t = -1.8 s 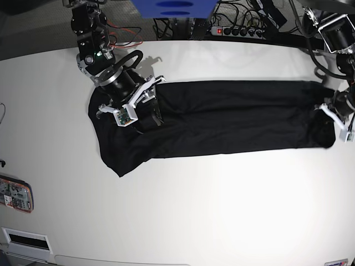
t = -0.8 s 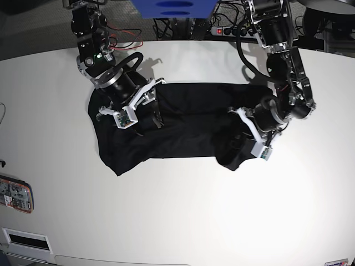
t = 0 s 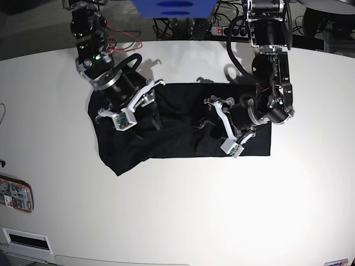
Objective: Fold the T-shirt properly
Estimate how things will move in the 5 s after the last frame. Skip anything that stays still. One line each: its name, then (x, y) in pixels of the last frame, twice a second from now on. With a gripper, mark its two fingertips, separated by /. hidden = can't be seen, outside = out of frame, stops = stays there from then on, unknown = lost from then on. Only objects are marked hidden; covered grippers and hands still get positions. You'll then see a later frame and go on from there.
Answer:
black T-shirt: (175, 120) (175, 120) (175, 120) (175, 120) (175, 120) (175, 120) (175, 120) (175, 120) (176, 119) (177, 119) (163, 125)
robot's left gripper: (212, 140)/(196, 130) (197, 137)/(180, 126) (232, 155)/(212, 138) (241, 142)/(219, 127) (244, 142)/(222, 127) (255, 139)/(235, 125) (256, 127)/(237, 114) (256, 125)/(236, 111) (257, 127)/(237, 113) stops
robot's right gripper: (151, 123)/(135, 130) (84, 150)/(68, 149) (90, 141)/(75, 140) (84, 136)/(71, 134) (84, 131)/(70, 129) (80, 136)/(59, 134) (81, 119)/(63, 113) (95, 121)/(78, 116) (133, 123)/(116, 120) (136, 117)/(133, 117) (110, 132)/(109, 132)

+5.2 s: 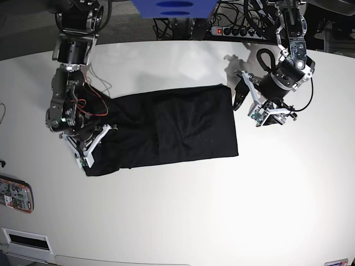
black T-shirt: (153, 129) (139, 135) (147, 139) (166, 141) (173, 140) (180, 132) (205, 115) stops
robot's left gripper: (256, 128)/(236, 114) (256, 128)/(236, 114) (256, 129)/(236, 115) (256, 132)/(237, 117) (259, 143)/(238, 128) (265, 145)/(243, 131) (265, 145)/(243, 130) (266, 143)/(244, 128) (297, 149)/(273, 138) (309, 153)/(285, 144) (301, 150)/(277, 139)
robot's right gripper: (98, 134)/(97, 134) (74, 152)/(73, 152) (103, 165)/(101, 166) (145, 166)/(143, 167) (171, 142)/(169, 143) (176, 127)/(174, 129) (220, 115)/(195, 132) (233, 98)/(210, 117) (228, 95)/(206, 114) (239, 97)/(213, 117) (218, 88)/(194, 107)

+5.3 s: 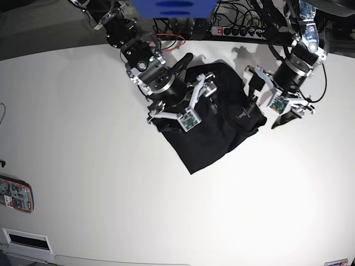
black T-shirt: (207, 115) (207, 115) (207, 115) (207, 117) (203, 117) stops
robot's left gripper: (272, 131)/(250, 117) (249, 118)/(230, 104) (243, 115)/(224, 102) (241, 117)/(223, 106) (247, 127)/(230, 115) (246, 146)/(229, 132) (216, 162)/(204, 145) (213, 174)/(200, 155) (240, 187)/(221, 170) (269, 150)/(243, 134) (303, 116)/(278, 106)
robot's right gripper: (205, 108)/(178, 124) (184, 146)/(155, 158) (190, 173)/(163, 183) (186, 159)/(161, 168) (168, 149)/(143, 159) (164, 125)/(139, 136) (168, 104)/(143, 118) (178, 96)/(155, 113) (161, 119)/(134, 132) (159, 131)/(130, 149) (109, 115)/(77, 126)

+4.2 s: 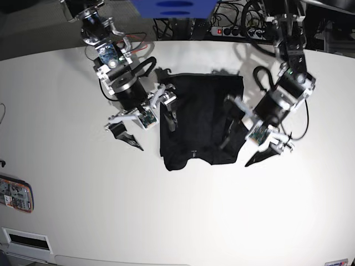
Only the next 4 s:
robot's left gripper: (247, 169)/(225, 153) (286, 136)/(259, 123) (309, 108)/(285, 99) (294, 82)/(272, 74) (278, 33)/(259, 23) (246, 20)/(232, 11) (240, 10)/outside (238, 4)/outside unknown
robot's right gripper: (160, 130)/(132, 145) (140, 130)/(110, 145) (99, 104)/(67, 115) (79, 71)/(48, 79) (80, 33)/(52, 41) (90, 31)/(65, 34) (97, 23)/(74, 23) (99, 4)/(80, 14) unknown

